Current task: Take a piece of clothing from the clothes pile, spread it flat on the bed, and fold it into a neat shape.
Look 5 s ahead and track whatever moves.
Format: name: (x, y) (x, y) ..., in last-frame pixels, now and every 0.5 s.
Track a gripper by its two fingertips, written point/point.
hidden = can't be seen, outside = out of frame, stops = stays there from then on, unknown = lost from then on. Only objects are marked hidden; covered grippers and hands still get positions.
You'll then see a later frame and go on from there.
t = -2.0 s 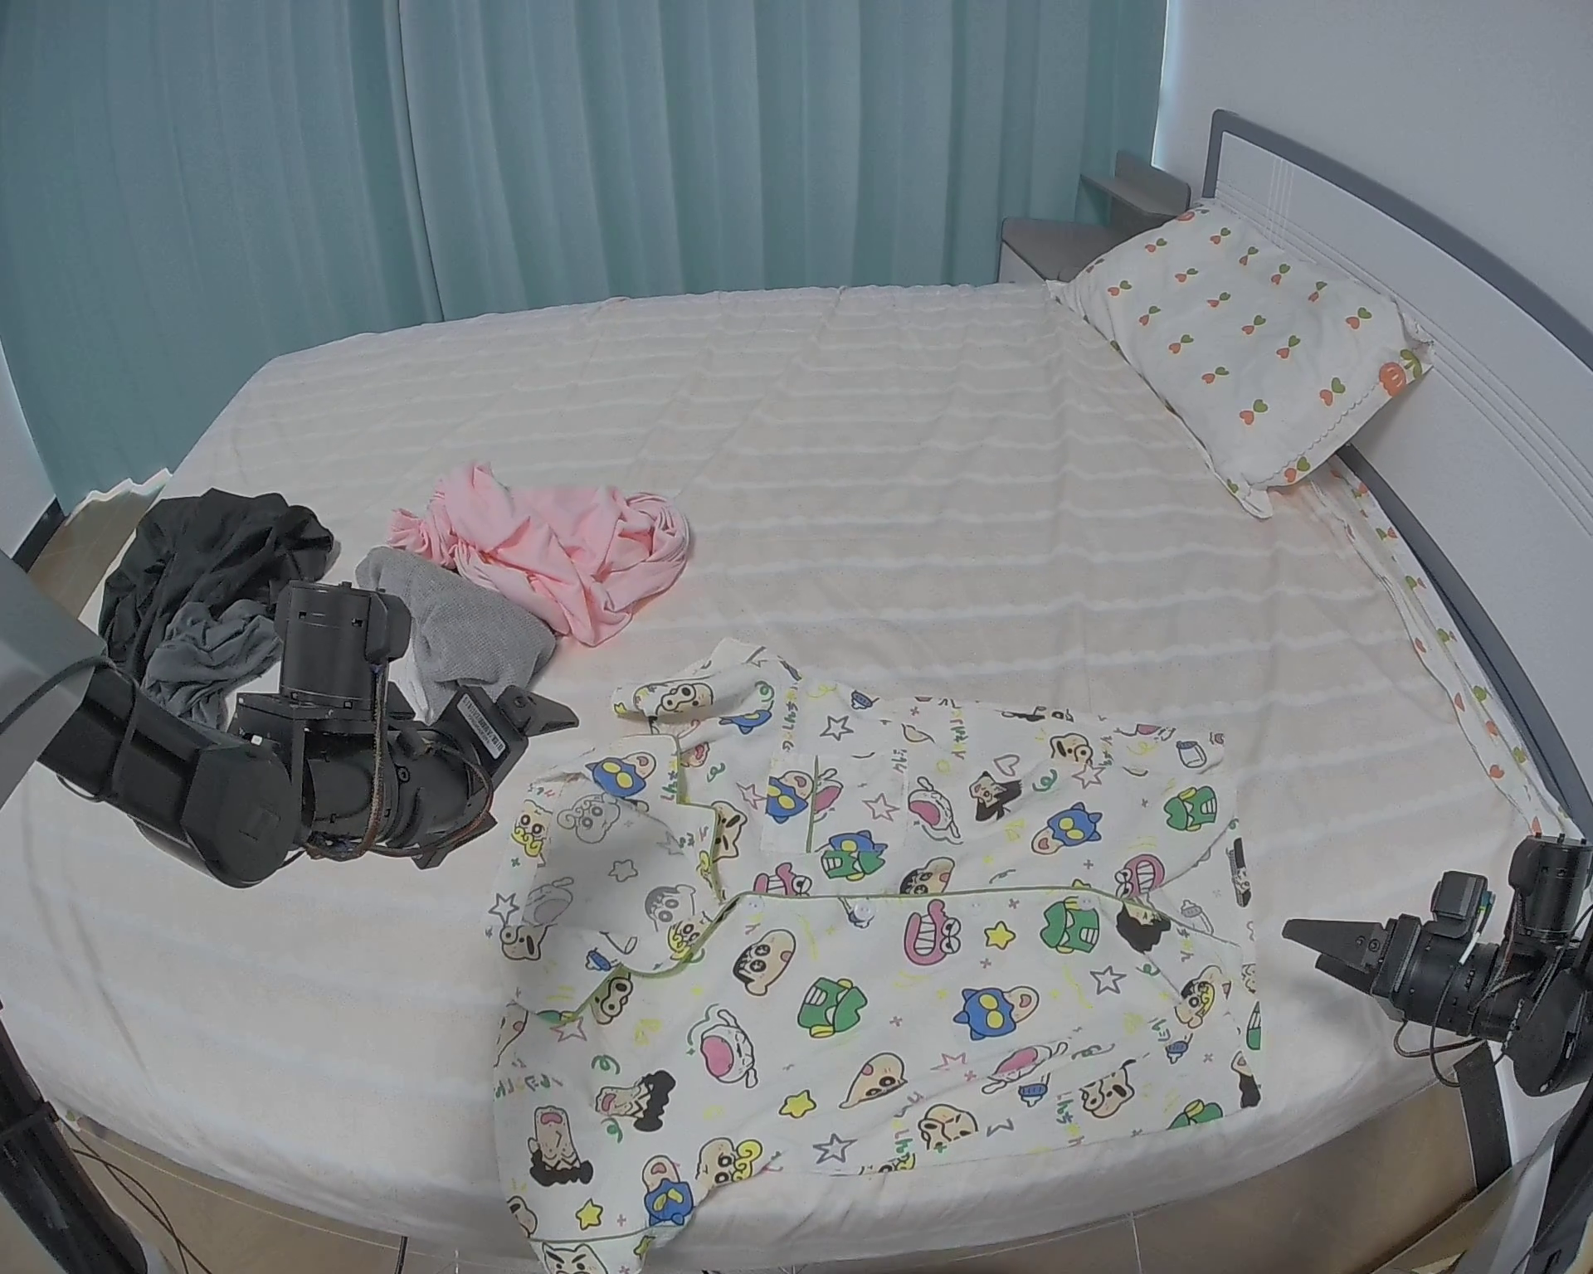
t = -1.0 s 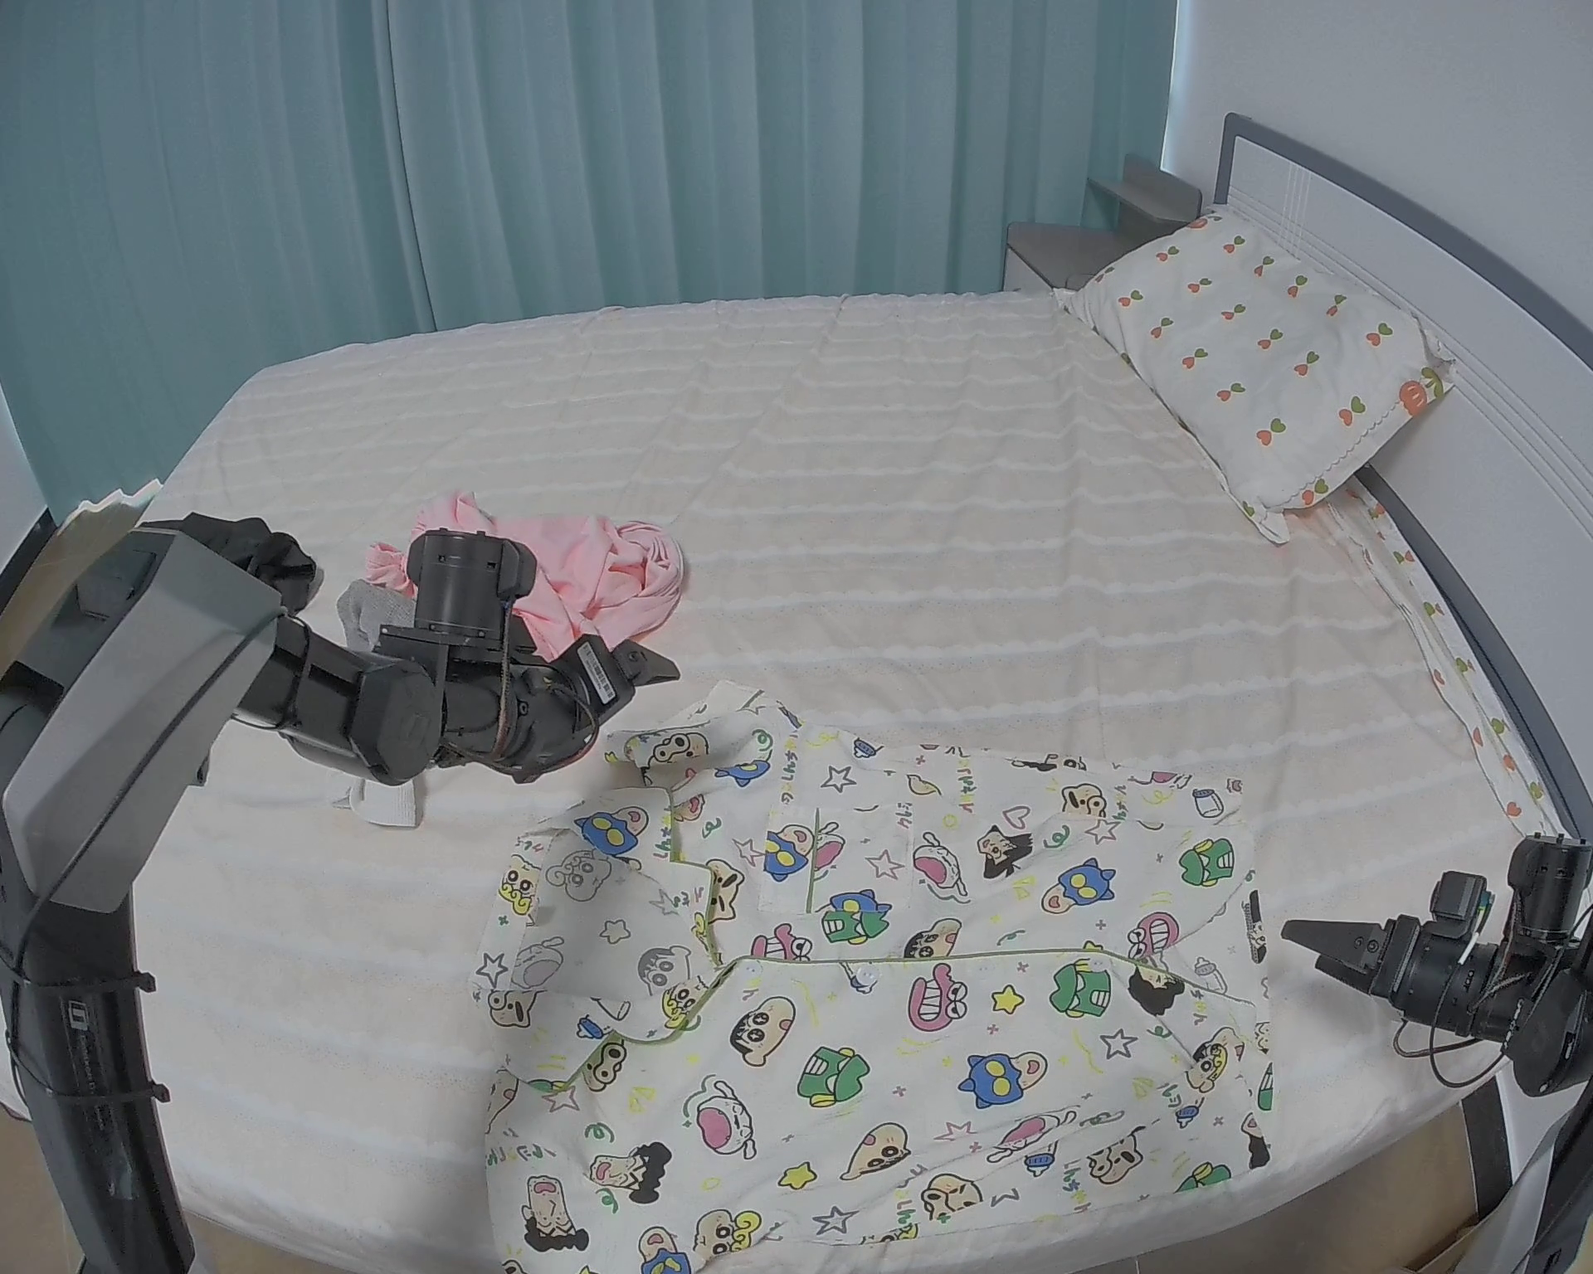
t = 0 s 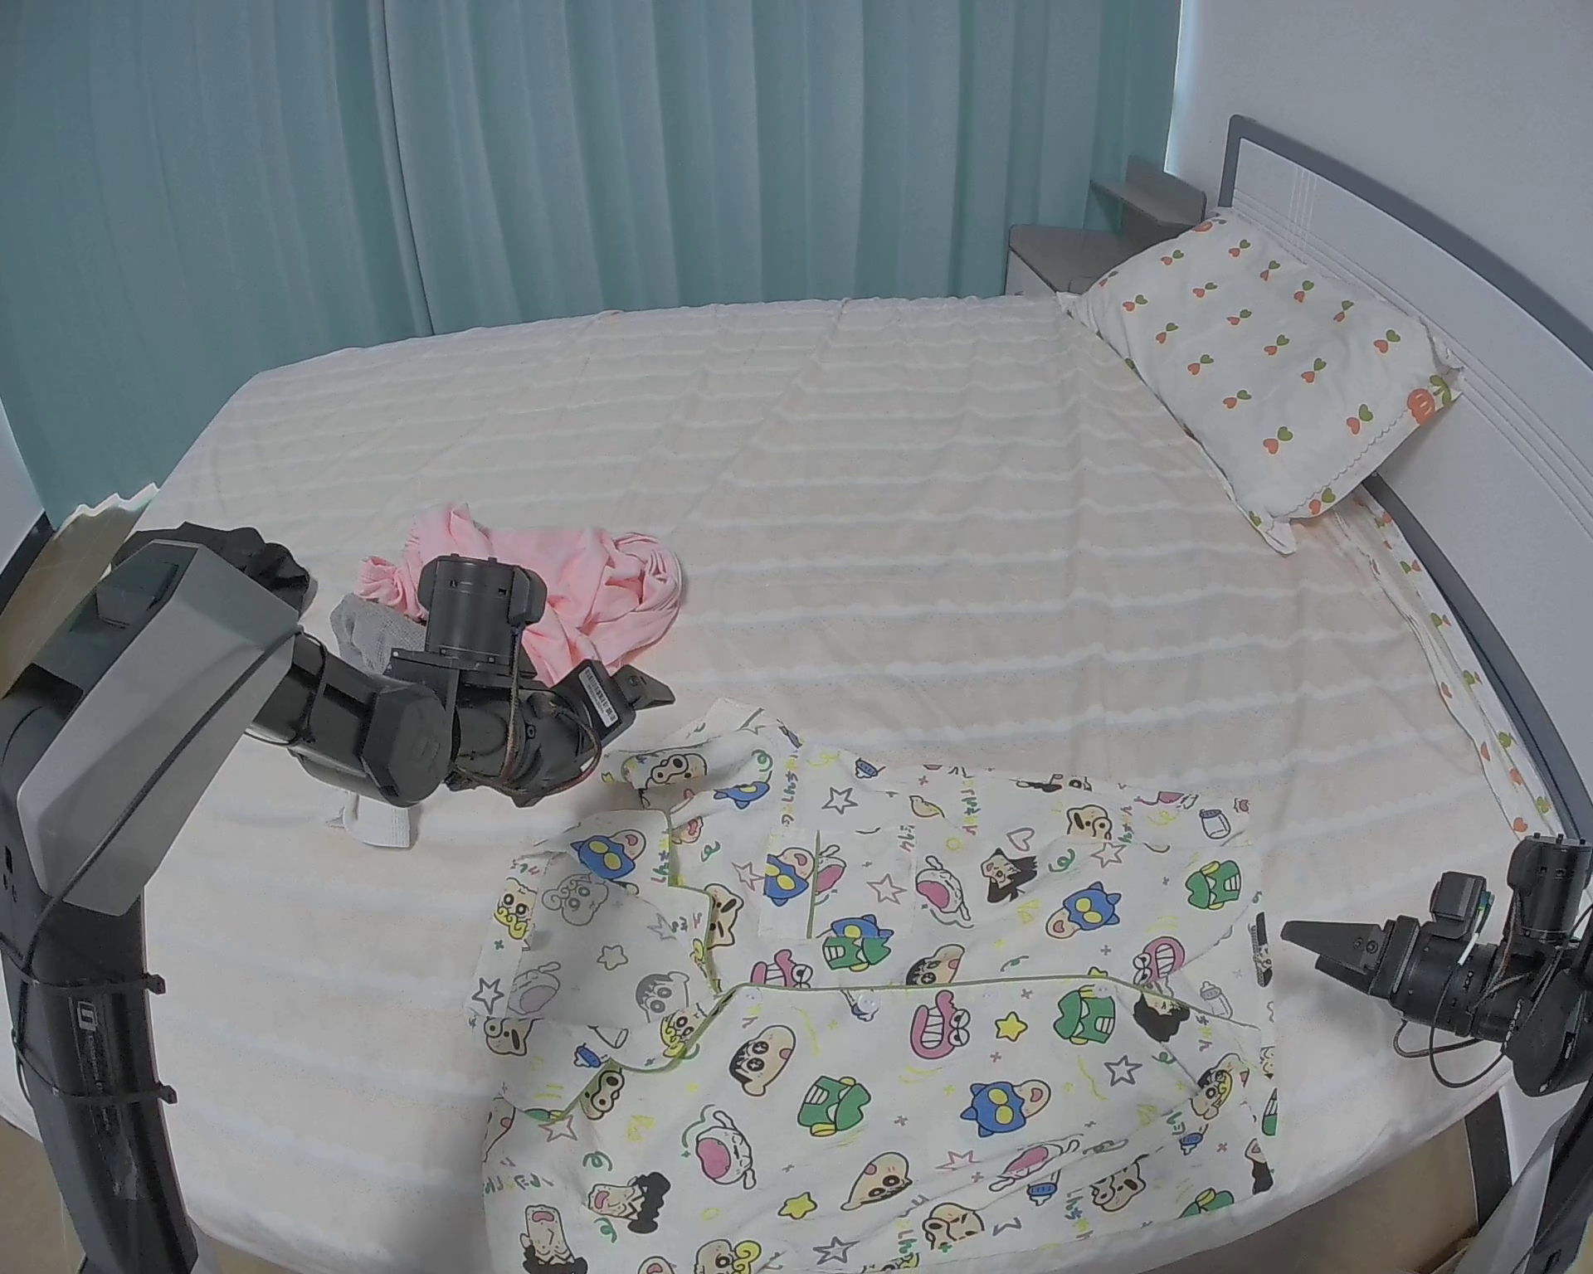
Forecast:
white cartoon-print pajama shirt: (864, 1018) (864, 1030) (864, 1030) (861, 1018) (859, 1013) (859, 1013) (859, 1010) (858, 981) (856, 907) (854, 873) (854, 873)
robot's left gripper: (582, 776)/(668, 708) (595, 797)/(675, 726) (643, 749)/(647, 746) (641, 625)/(644, 622) (624, 660)/(636, 650) (547, 622)/(624, 552) (521, 711)/(606, 635) (497, 958)/(591, 881) (467, 1217)/(569, 1182) (456, 1173)/(574, 1201) (516, 1138)/(622, 1177)
robot's right gripper: (1288, 929)/(1320, 962) (1288, 929)/(1321, 962) (1287, 930)/(1320, 963) (1286, 932)/(1319, 965) (1286, 933)/(1319, 966) (1286, 933)/(1319, 966) (1288, 934)/(1325, 967) (1283, 957)/(1324, 984) stops

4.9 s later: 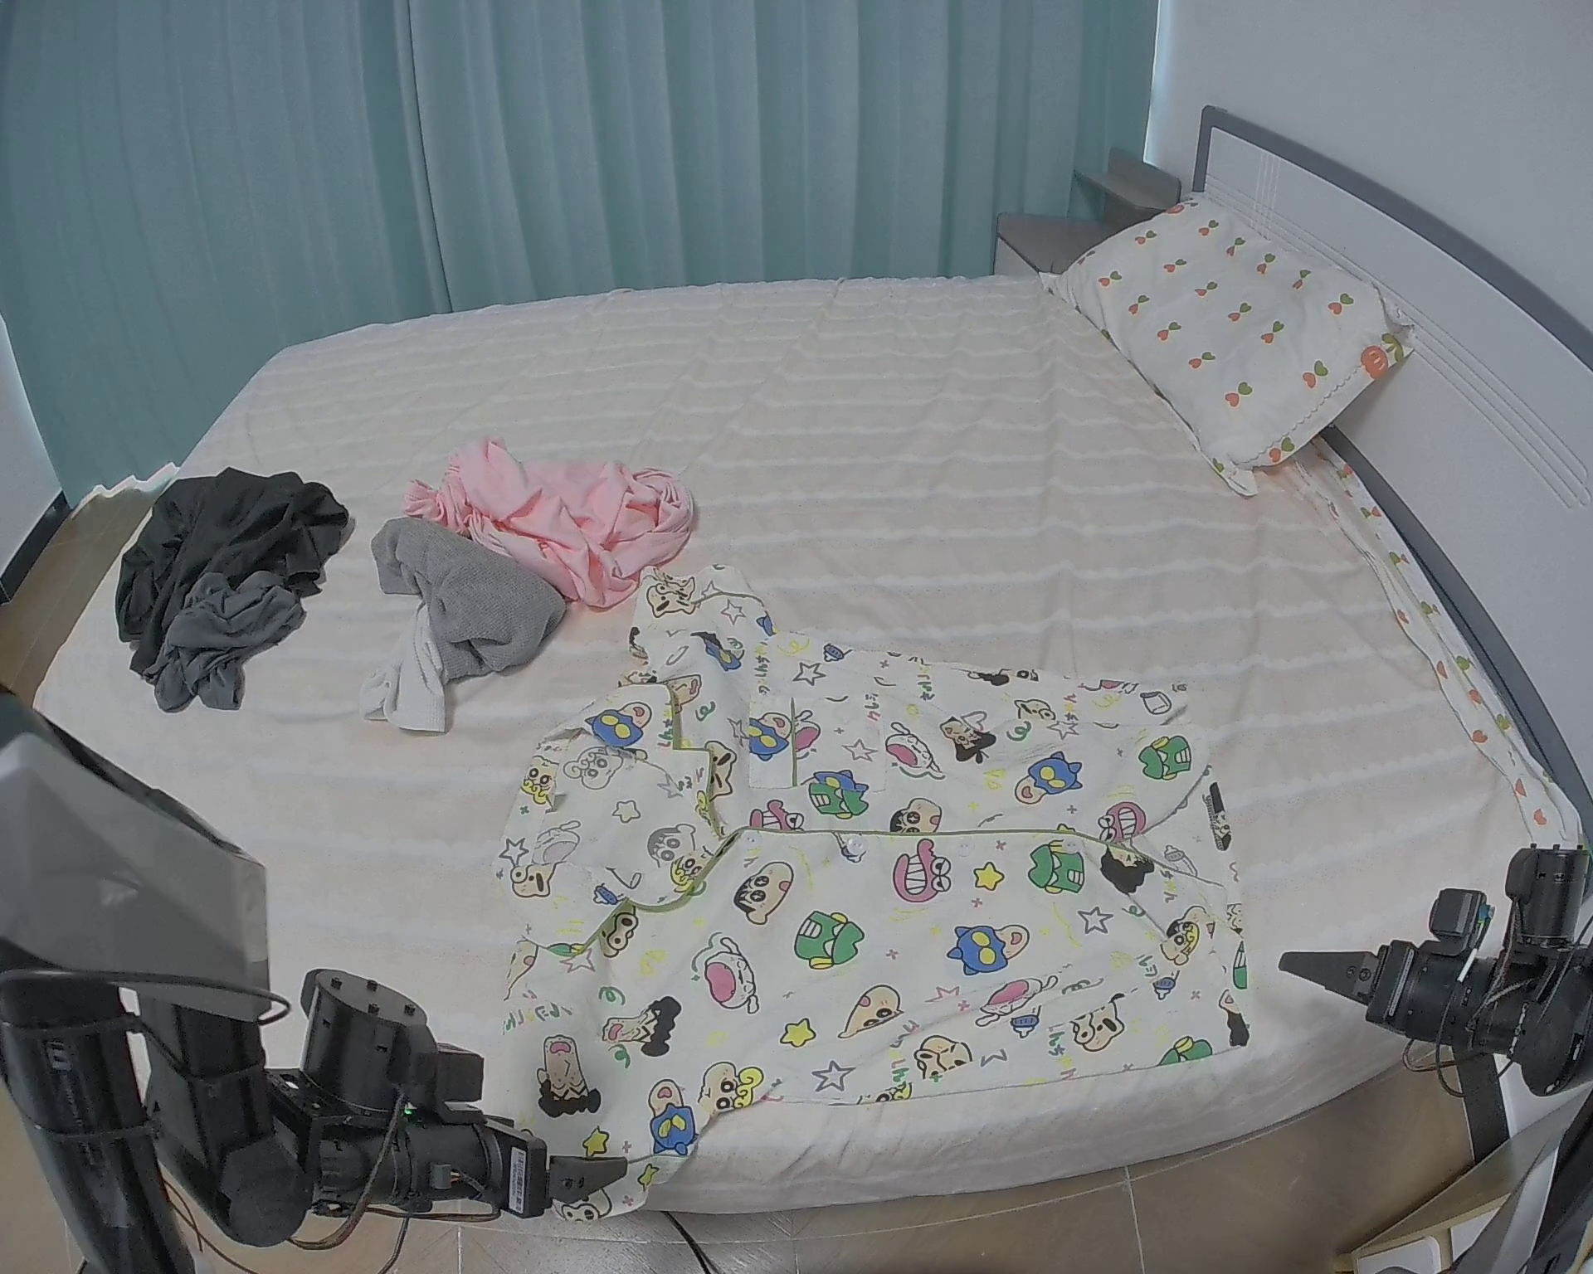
robot's left gripper: (513, 1127)/(621, 1165) (508, 1163)/(618, 1204) (525, 1157)/(636, 1202) (554, 1165)/(617, 1188) (593, 1173)/(599, 1174) (611, 1164)/(618, 1165) (614, 1165)/(621, 1166) (614, 1165)/(620, 1166) (617, 1185)/(623, 1185) (592, 1216)/(598, 1216) (602, 1071)/(608, 1070)
robot's right gripper: (1286, 960)/(1330, 983) (1287, 957)/(1331, 980) (1287, 956)/(1331, 979) (1287, 957)/(1331, 980) (1253, 994)/(1301, 1008) (1205, 1010)/(1256, 1019) (1196, 1001)/(1247, 1010) (1175, 1024)/(1196, 1025) (1207, 1048)/(1209, 1048) (1212, 1075)/(1214, 1075) (1231, 1004)/(1233, 1005)

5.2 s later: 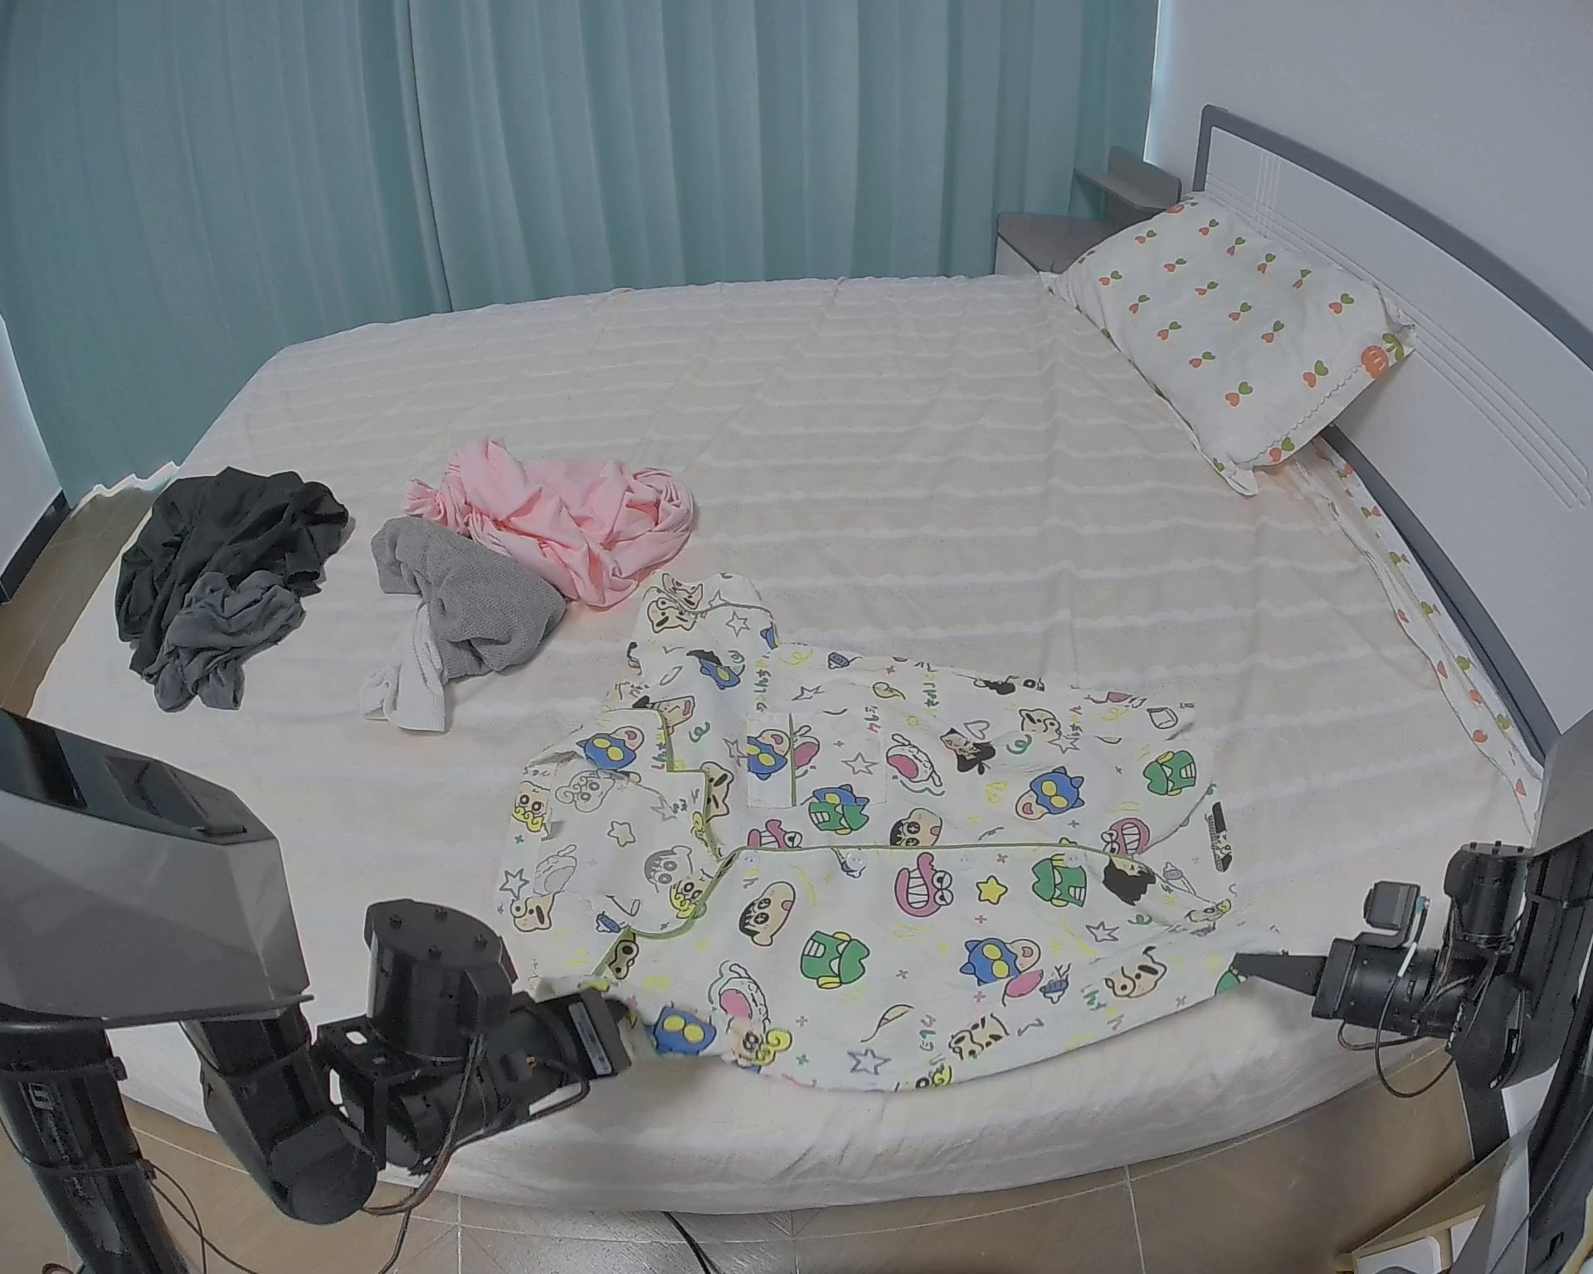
white cartoon-print pajama shirt: (856, 861) (859, 811) stops
robot's left gripper: (613, 983)/(619, 981) (603, 845)/(609, 843) (635, 770)/(640, 766) (567, 792)/(659, 726) (512, 722)/(608, 662) (556, 857)/(657, 795) (544, 934)/(648, 885) (502, 984)/(603, 932) (551, 1022)/(623, 914) (561, 982)/(621, 877) (565, 932)/(572, 919)
robot's right gripper: (1240, 948)/(1241, 949) (1230, 847)/(1231, 848) (1199, 799)/(1201, 800) (1185, 780)/(1223, 806) (1197, 780)/(1233, 806) (1190, 796)/(1226, 822) (1185, 804)/(1222, 830) (1188, 808)/(1224, 836) (1205, 830)/(1242, 881) (1185, 867)/(1225, 917) (1175, 884)/(1219, 935)

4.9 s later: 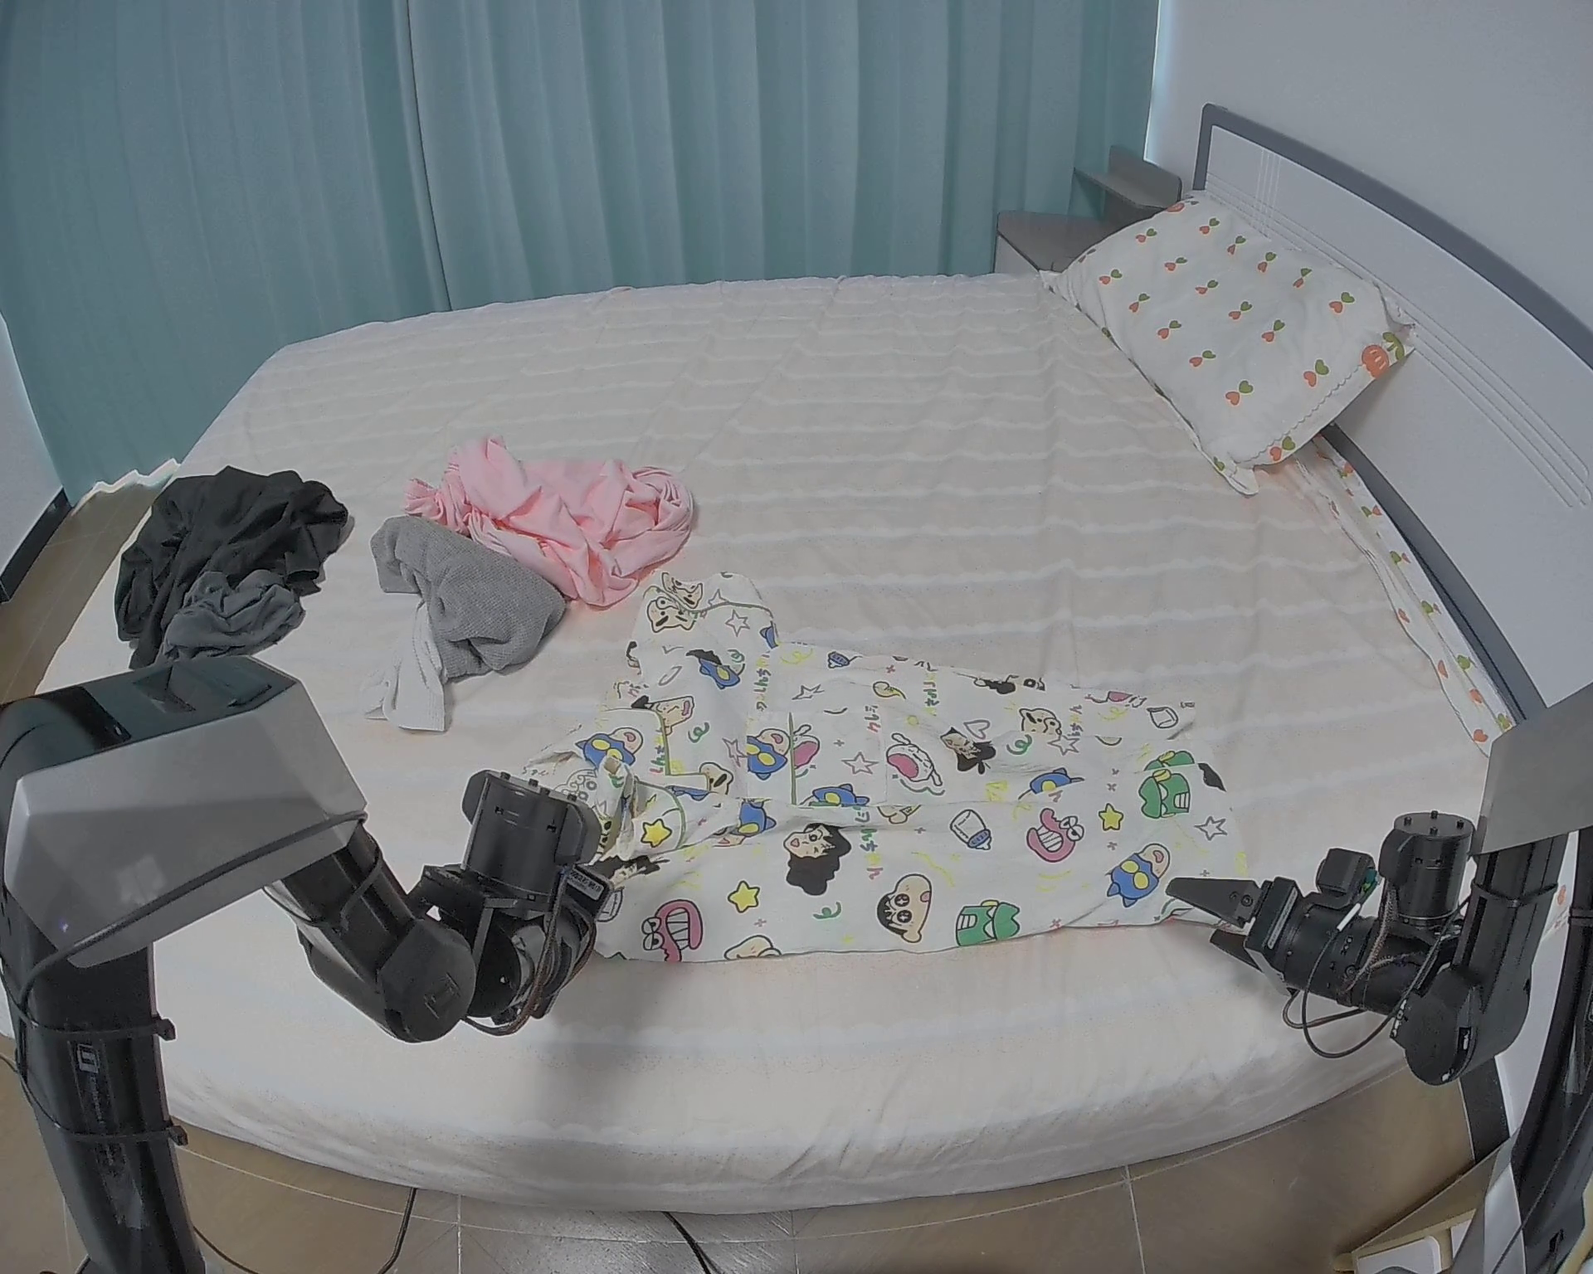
white cartoon-print pajama shirt: (856, 801) (850, 803) (845, 806) (844, 806) (845, 820) (846, 838) (845, 861) (836, 881) stops
robot's left gripper: (564, 942)/(586, 901) (540, 915)/(543, 911) (527, 920)/(530, 915) (527, 920)/(531, 916) (513, 949)/(517, 946) (509, 981)/(513, 977) (506, 1008)/(510, 1004) (477, 1049)/(550, 979) (429, 970)/(521, 901) (410, 1112)/(492, 1188) (175, 1056)/(273, 1101)
robot's right gripper: (1174, 886)/(1216, 936) (1139, 885)/(1191, 946) (1131, 880)/(1185, 941) (1153, 900)/(1160, 908) (1173, 922)/(1175, 925) (1189, 942)/(1192, 945) (1196, 987)/(1199, 990) (1181, 978)/(1213, 1010) (1196, 929)/(1248, 986) (1221, 861)/(1266, 917) (1223, 844)/(1268, 899)

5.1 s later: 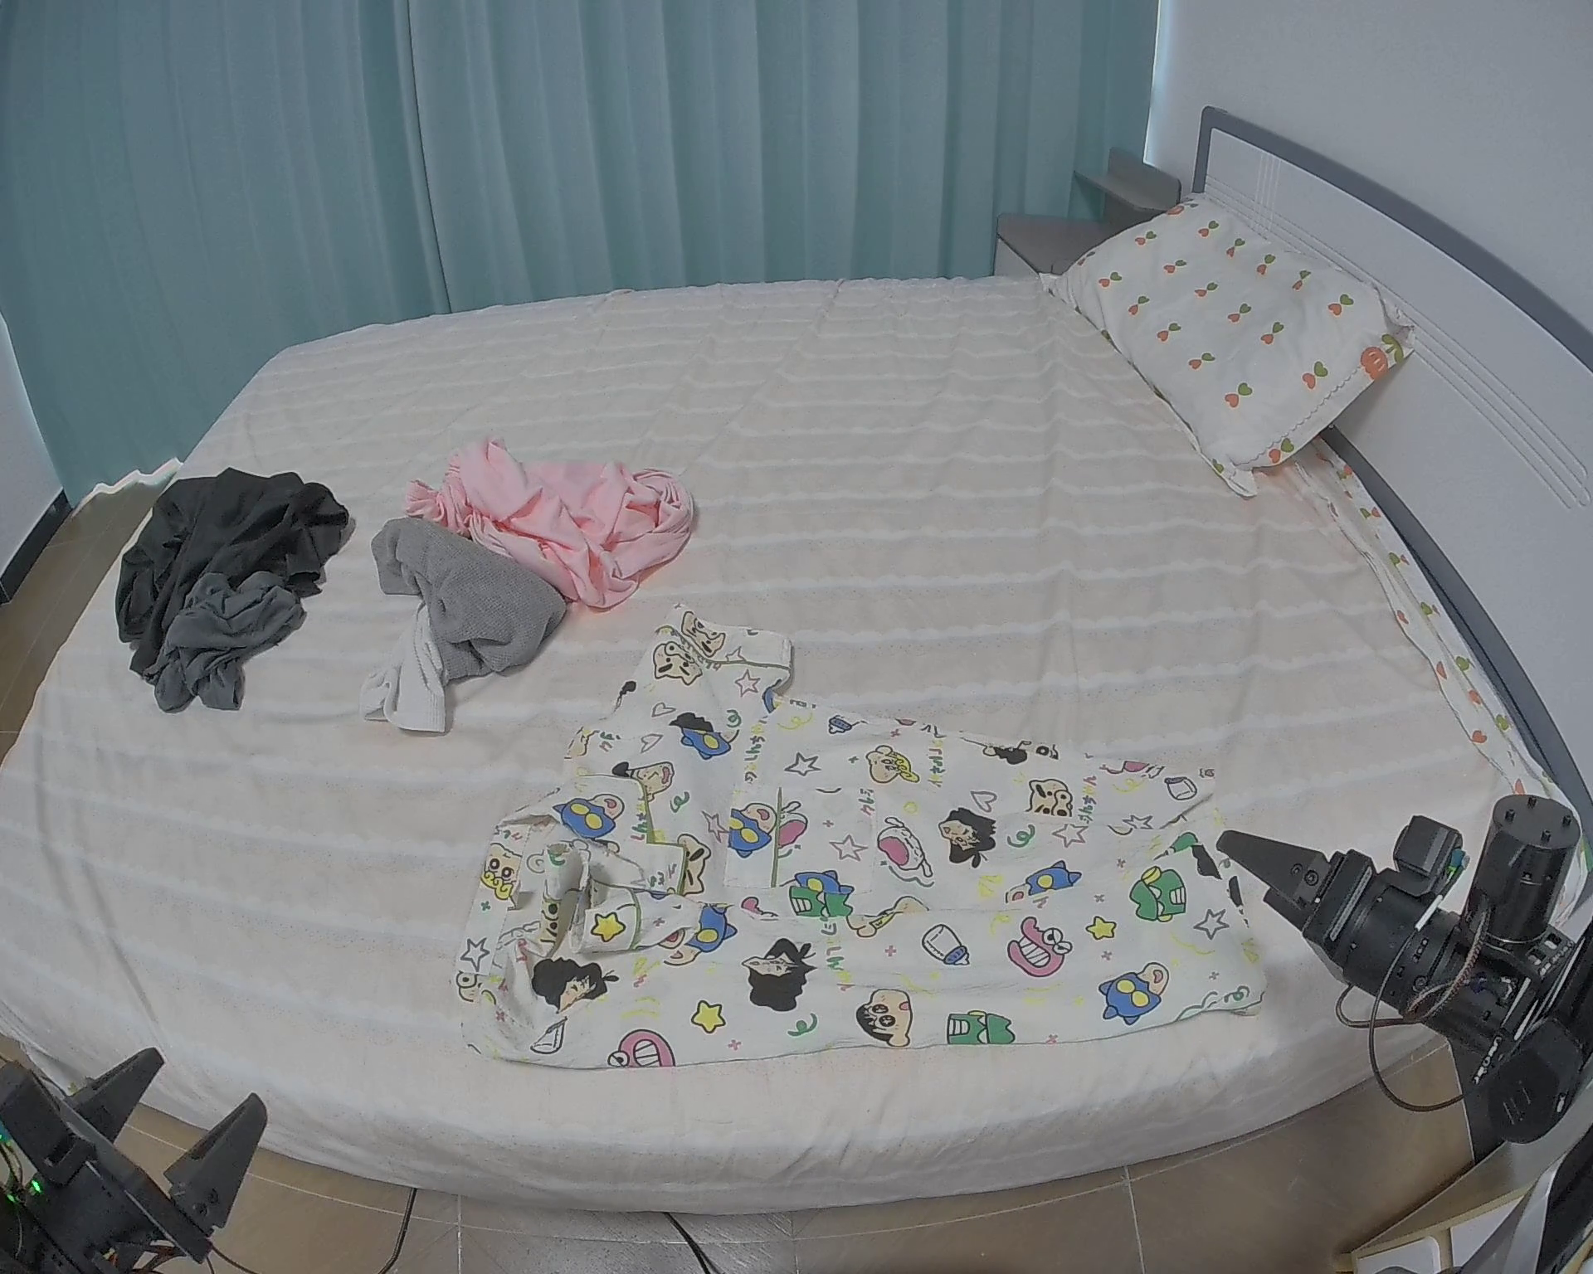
robot's left gripper: (148, 1057)/(246, 1103) (64, 1052)/(160, 1095) (81, 1057)/(176, 1114) (98, 1061)/(181, 1124) (98, 1061)/(181, 1124) (98, 1061)/(181, 1124) (98, 1061)/(182, 1124) (98, 1061)/(182, 1124) (115, 1067)/(201, 1146) (61, 1028)/(143, 1119) (42, 926)/(119, 961)
robot's right gripper: (1229, 838)/(1273, 891) (1218, 858)/(1264, 904) (1207, 864)/(1254, 908) (1198, 865)/(1245, 905) (1201, 863)/(1247, 903) (1206, 861)/(1251, 902) (1208, 859)/(1252, 900) (1205, 861)/(1250, 901) (1195, 874)/(1242, 913) (1194, 874)/(1242, 913) (1182, 879)/(1232, 919)

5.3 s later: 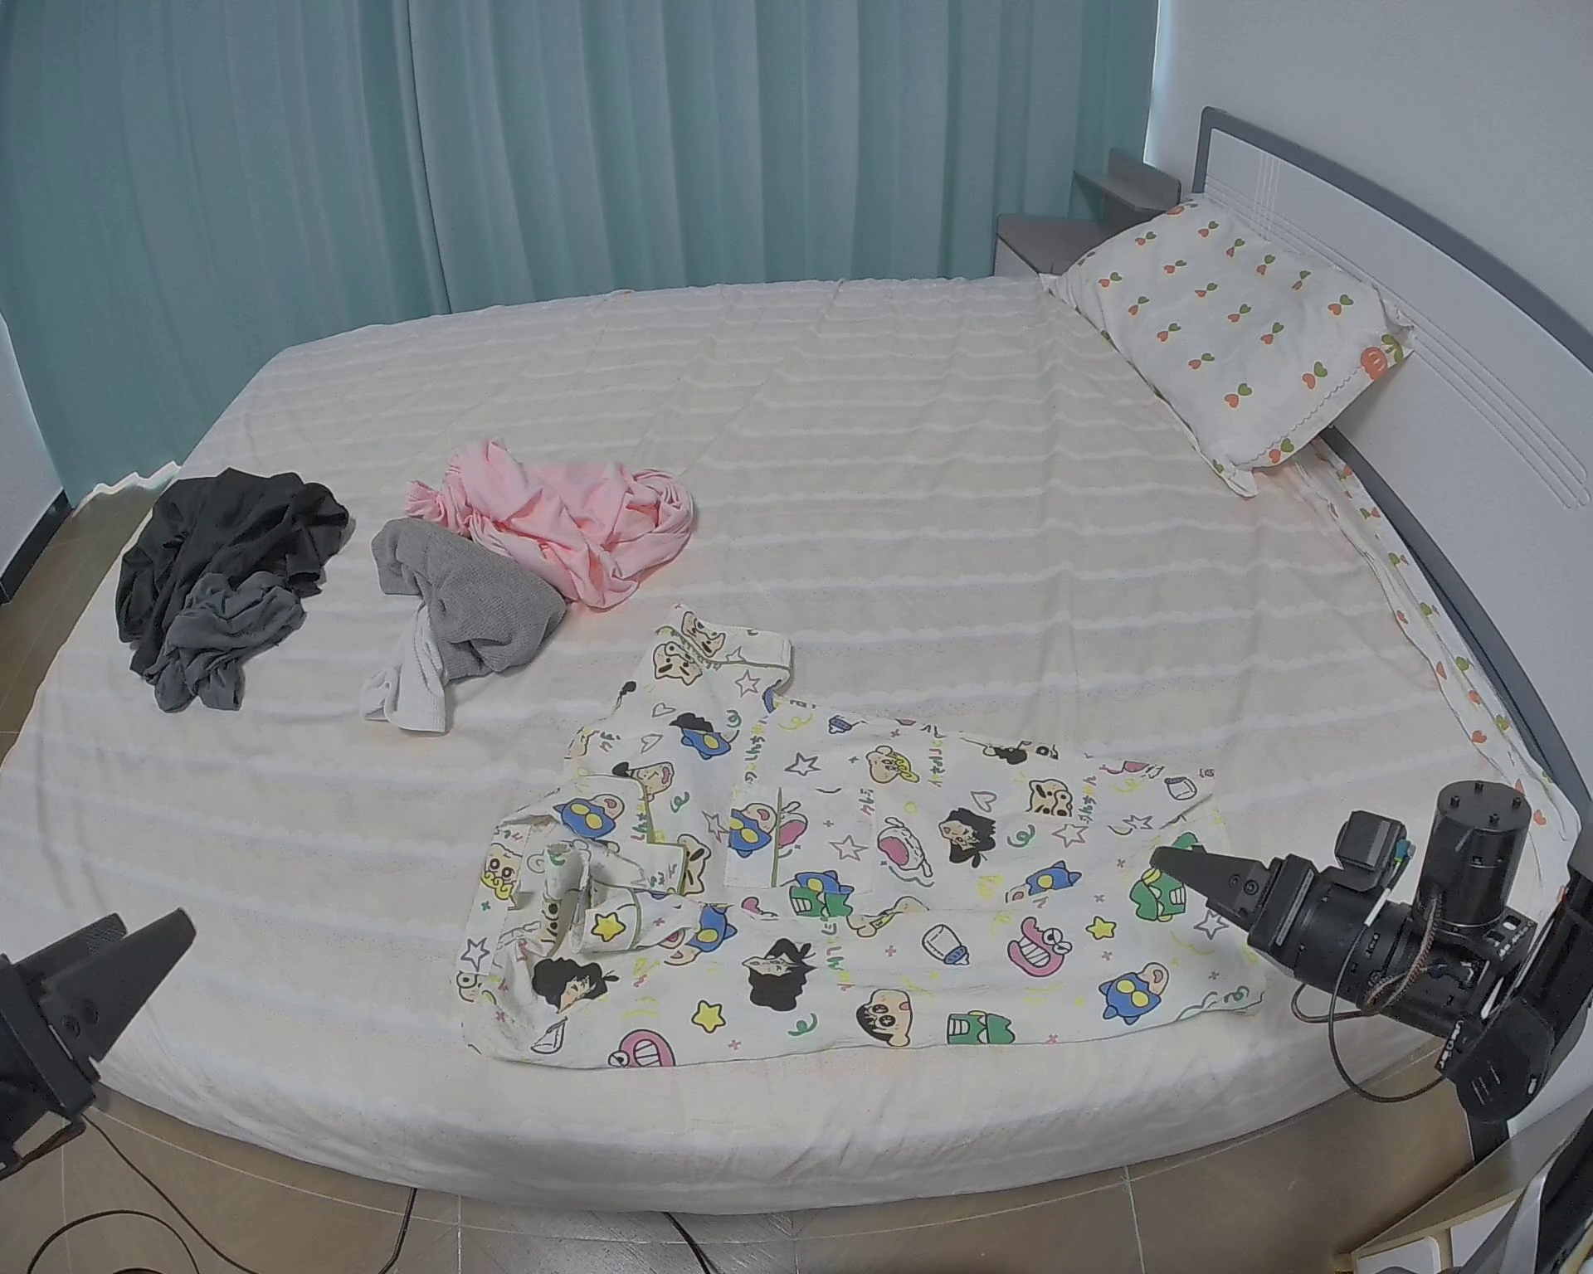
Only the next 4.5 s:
white cartoon-print pajama shirt: (836, 881) (836, 881) (839, 926) (839, 954) (839, 965) (839, 965) (839, 965) (841, 964) (847, 957) (856, 941)
robot's left gripper: (136, 926)/(198, 914) (237, 926)/(305, 884) (256, 949)/(321, 916) (256, 982)/(321, 960) (252, 996)/(312, 978) (246, 998)/(303, 983) (246, 999)/(303, 984) (238, 999)/(292, 985) (232, 997)/(283, 984) (229, 994)/(280, 980)
robot's right gripper: (1156, 852)/(1209, 896) (1154, 801)/(1211, 857) (1189, 772)/(1242, 828) (1192, 832)/(1255, 864) (1170, 822)/(1232, 855) (1161, 824)/(1223, 857) (1166, 823)/(1228, 855) (1159, 824)/(1188, 838) (1199, 764)/(1201, 766) (1224, 729)/(1227, 731)

